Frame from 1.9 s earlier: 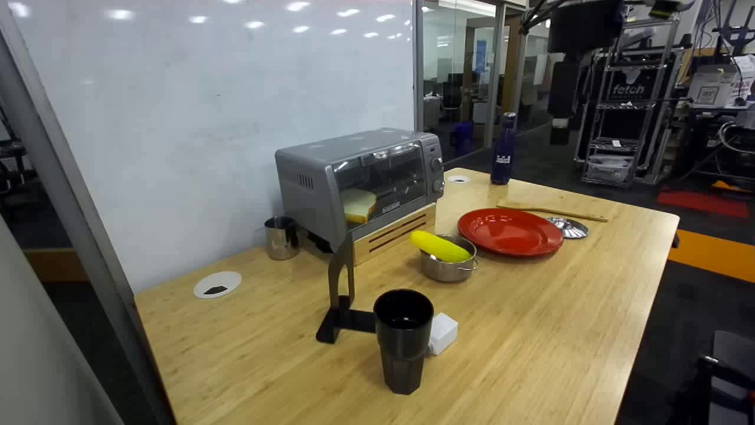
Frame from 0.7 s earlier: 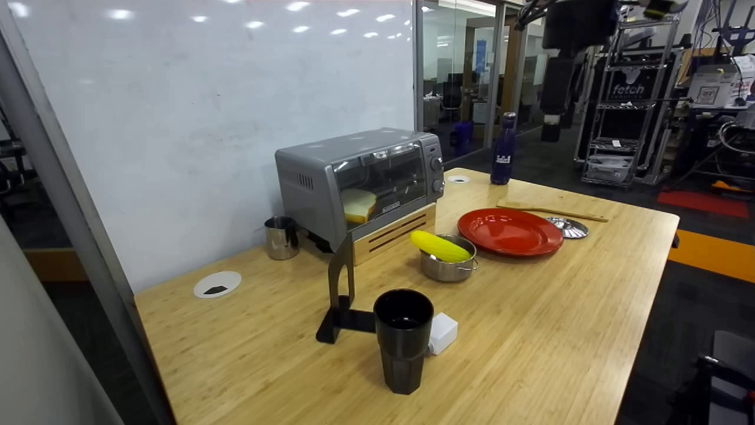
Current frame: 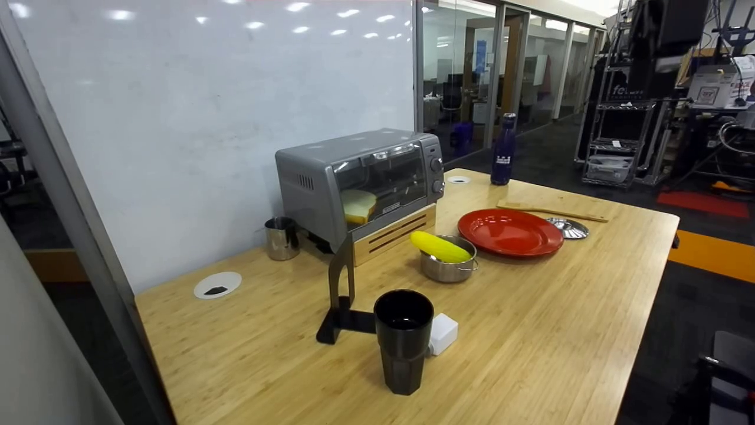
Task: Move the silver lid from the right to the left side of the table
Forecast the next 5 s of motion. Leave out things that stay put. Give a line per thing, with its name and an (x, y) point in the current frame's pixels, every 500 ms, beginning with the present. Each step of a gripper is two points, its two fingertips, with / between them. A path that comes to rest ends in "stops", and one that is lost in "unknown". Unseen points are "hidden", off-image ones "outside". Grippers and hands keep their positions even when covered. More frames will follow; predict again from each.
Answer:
gripper: (634, 89)/(655, 96) (625, 101)/(644, 109) (654, 88)/(665, 93) (674, 101)/(683, 105) (649, 116)/(655, 123) (646, 115)/(650, 122) (613, 148)/(611, 158) (589, 181)/(582, 193) (588, 193)/(581, 206) (586, 193)/(580, 207) (577, 199)/(572, 214)

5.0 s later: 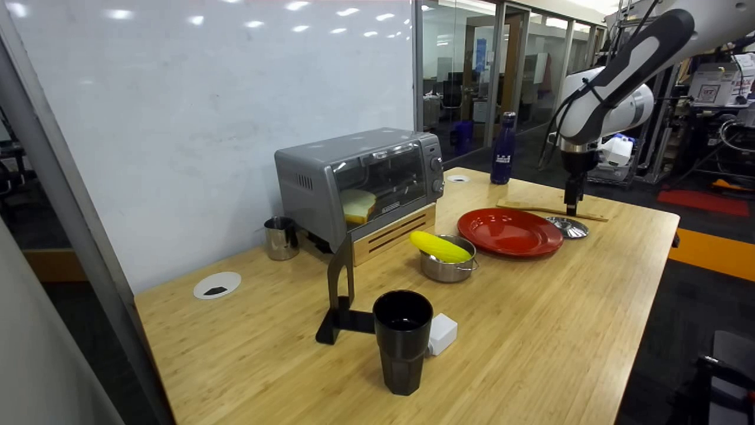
silver lid: (566, 228) (566, 228) (566, 228) (566, 228) (565, 226) (568, 222) (581, 214) (605, 202) (591, 202) (562, 216) (548, 227)
gripper: (577, 199)/(572, 214) (570, 206)/(567, 220) (567, 209)/(567, 223) (566, 213)/(565, 227) (563, 219)/(562, 226) (561, 223)/(561, 224) (567, 220)/(567, 220) (605, 199)/(606, 199) (590, 200)/(590, 200) (556, 213)/(557, 214) (549, 225)/(550, 226)

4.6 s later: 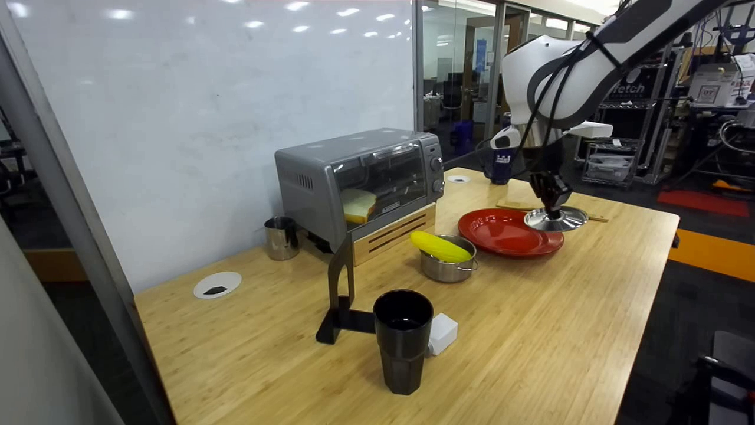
silver lid: (556, 218) (546, 229) (537, 239) (529, 248) (523, 252) (490, 271) (469, 290) (460, 301) (460, 310) (462, 316) (462, 318)
gripper: (552, 216)/(553, 217) (549, 228)/(550, 228) (532, 239)/(533, 240) (527, 245)/(528, 245) (523, 247)/(524, 248) (486, 268)/(487, 269) (468, 286)/(469, 287) (452, 298)/(454, 299) (458, 306)/(460, 306) (455, 299)/(474, 307) (467, 264)/(512, 279)

